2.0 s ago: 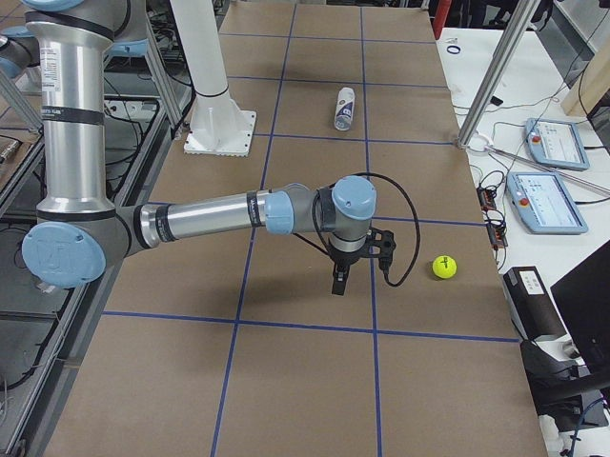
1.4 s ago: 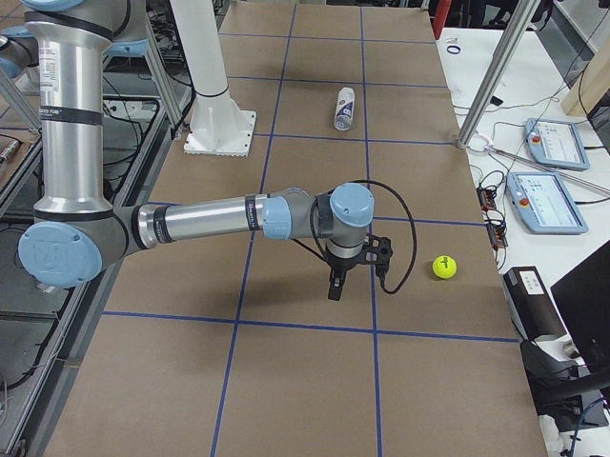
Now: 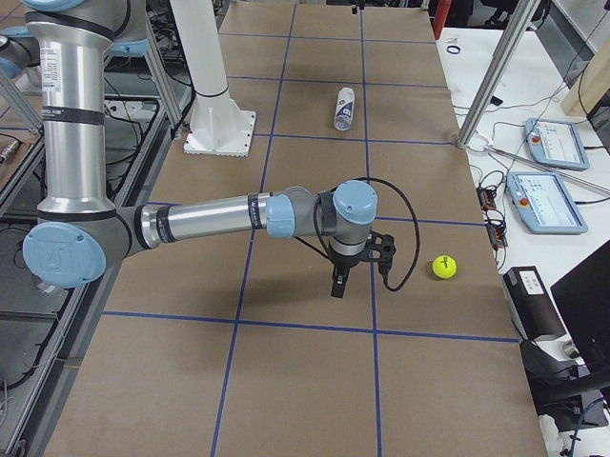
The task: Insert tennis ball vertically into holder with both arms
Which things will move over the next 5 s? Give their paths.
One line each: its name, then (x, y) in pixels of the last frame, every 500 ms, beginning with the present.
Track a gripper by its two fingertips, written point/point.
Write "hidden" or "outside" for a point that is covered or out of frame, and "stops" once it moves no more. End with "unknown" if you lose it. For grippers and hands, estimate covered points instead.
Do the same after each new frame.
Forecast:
robot's left gripper: (359, 12)/(353, 16) (364, 20)/(355, 23) (366, 24)/(355, 26) (363, 39)/(347, 40) (367, 56)/(348, 59) (370, 73)/(349, 76) (365, 91)/(344, 93) (361, 104)/(340, 105) (355, 111)/(334, 111) (354, 116)/(333, 116) (354, 118)/(334, 118)
robot's right gripper: (342, 262)/(337, 293) (345, 259)/(340, 290) (346, 258)/(342, 288) (348, 257)/(343, 287) (351, 256)/(347, 286) stops

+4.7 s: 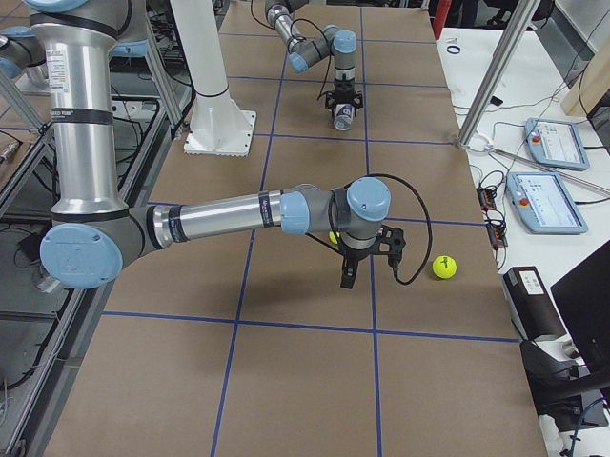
clear tennis ball can: (344, 109) (344, 109) (344, 109) (343, 109) (342, 109) (342, 108) (344, 108) (346, 106) (349, 104) (353, 99) (348, 103)
robot's left gripper: (354, 117)/(333, 117) (354, 119)/(334, 119) (352, 121)/(332, 121) (351, 122)/(331, 122) (349, 124)/(331, 123) (349, 124)/(333, 123) (354, 118)/(336, 120) (358, 111)/(340, 115) (363, 100)/(345, 105) (370, 86)/(353, 91) (368, 82)/(352, 86)

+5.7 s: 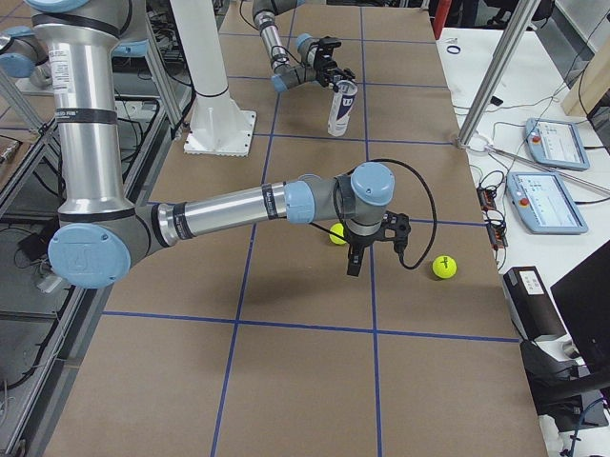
clear tennis ball can: (341, 109) (341, 110) (341, 111) (340, 112) (339, 113) (336, 114) (334, 114) stops
robot's left gripper: (355, 88)/(340, 91) (354, 88)/(338, 91) (354, 90)/(339, 93) (352, 91)/(337, 94) (350, 92)/(335, 96) (349, 93)/(334, 96) (346, 93)/(331, 97) (342, 93)/(326, 97) (341, 93)/(324, 98) stops
robot's right gripper: (356, 240)/(352, 271) (357, 239)/(353, 269) (357, 239)/(354, 269) (357, 239)/(353, 269) (357, 238)/(353, 268) (358, 234)/(355, 264) (358, 232)/(356, 261) stops

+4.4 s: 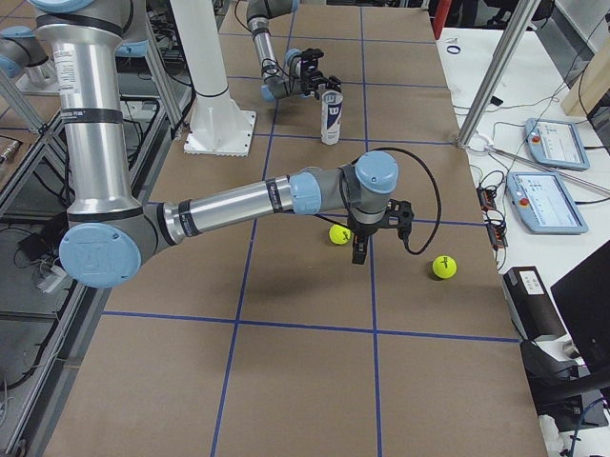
yellow tennis ball: (339, 233) (339, 233) (339, 233) (339, 233) (339, 233) (339, 233) (339, 233) (339, 233) (339, 233) (342, 223) (346, 203)
robot's right gripper: (359, 230)/(357, 259) (358, 229)/(356, 259) (356, 227)/(355, 256) (349, 219)/(350, 247) (340, 215)/(343, 241) (338, 212)/(340, 237) (338, 208)/(341, 232) (340, 207)/(344, 229) (339, 215)/(345, 236) (336, 221)/(342, 241) (340, 218)/(344, 232)

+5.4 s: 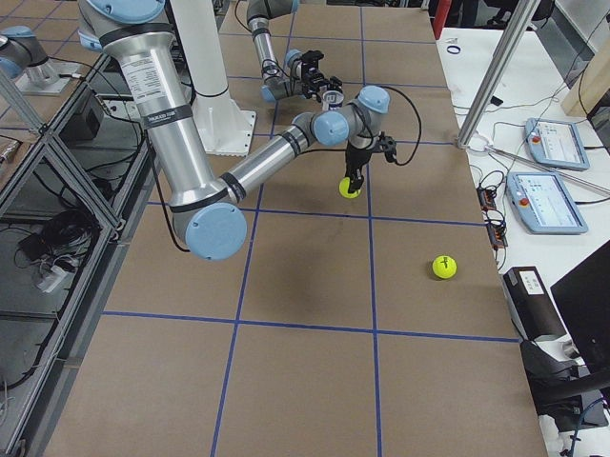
yellow tennis ball: (350, 188) (342, 137) (337, 100) (336, 92) (335, 92) (333, 110) (331, 128) (331, 133) stops
robot's right gripper: (347, 181)/(350, 194) (344, 121)/(342, 134) (338, 88)/(334, 100) (337, 80)/(334, 92) (335, 81)/(332, 93) (334, 81)/(331, 93) (334, 78)/(330, 95) (351, 108)/(350, 125) (396, 167)/(399, 185) (426, 216)/(429, 236) (441, 241)/(444, 261)

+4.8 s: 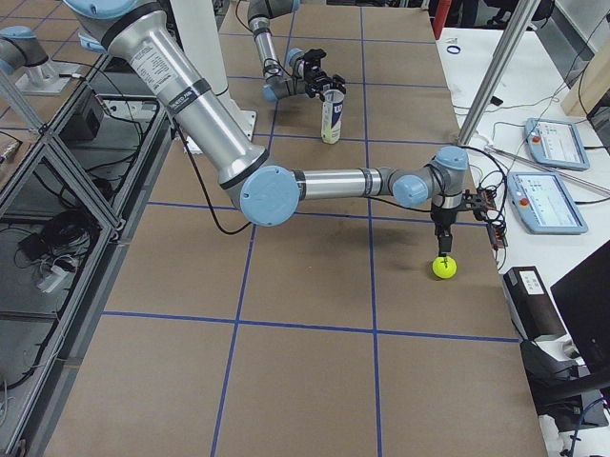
yellow tennis ball: (444, 267) (444, 267) (444, 267) (444, 267) (428, 234) (410, 197) (391, 162) (370, 134) (350, 106) (334, 83) (336, 82)
robot's right gripper: (437, 235)/(441, 254) (445, 246)/(446, 267) (442, 254)/(442, 274) (441, 258)/(441, 277) (443, 253)/(443, 267) (418, 199)/(415, 212) (382, 147)/(377, 160) (354, 113)/(347, 126) (340, 88)/(332, 101) (335, 76)/(328, 89) (338, 77)/(331, 89)

